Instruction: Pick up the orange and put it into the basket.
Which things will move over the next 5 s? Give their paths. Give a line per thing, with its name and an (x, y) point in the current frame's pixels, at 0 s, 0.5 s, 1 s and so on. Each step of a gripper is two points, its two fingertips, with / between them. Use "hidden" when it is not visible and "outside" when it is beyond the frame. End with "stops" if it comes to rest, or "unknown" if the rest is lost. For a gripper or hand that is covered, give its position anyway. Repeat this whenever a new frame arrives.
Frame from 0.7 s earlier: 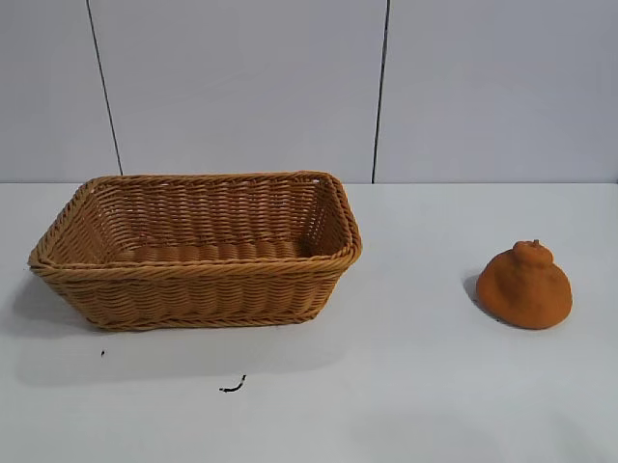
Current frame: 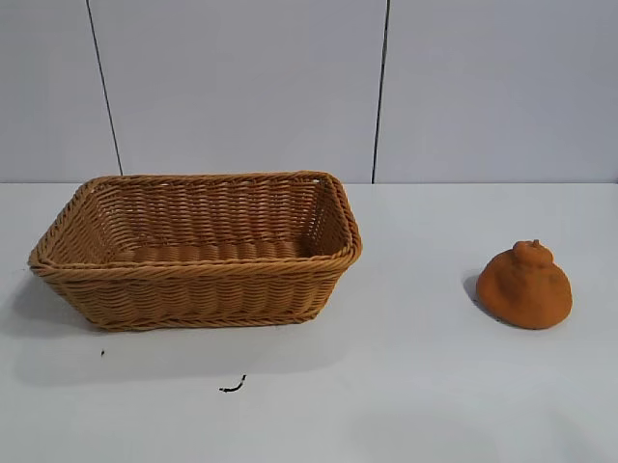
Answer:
orange with knobby top: (524, 287) (524, 287) (524, 287) (524, 277) (524, 264) (524, 208) (515, 86) (406, 92) (286, 177) (247, 231) (248, 251)
black robot gripper: outside outside (540, 150)/(616, 154) (533, 187)/(595, 185) (524, 235)/(566, 226) (517, 218)/(546, 206) (506, 96)/(537, 85) (397, 104)/(427, 91) (280, 191)/(304, 178) (221, 221)/(274, 207) (255, 198)/(333, 187)

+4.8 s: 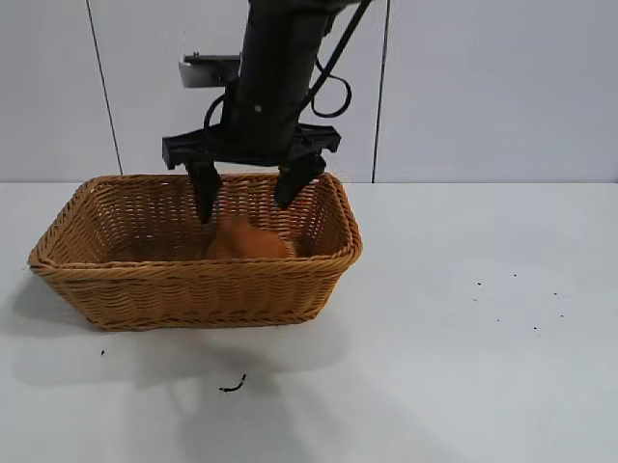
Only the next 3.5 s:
black robot gripper: (205, 222)/(282, 207) (309, 171)/(387, 164) (413, 121)/(493, 121) (476, 136)/(561, 140) (536, 190)/(616, 194) outside outside outside

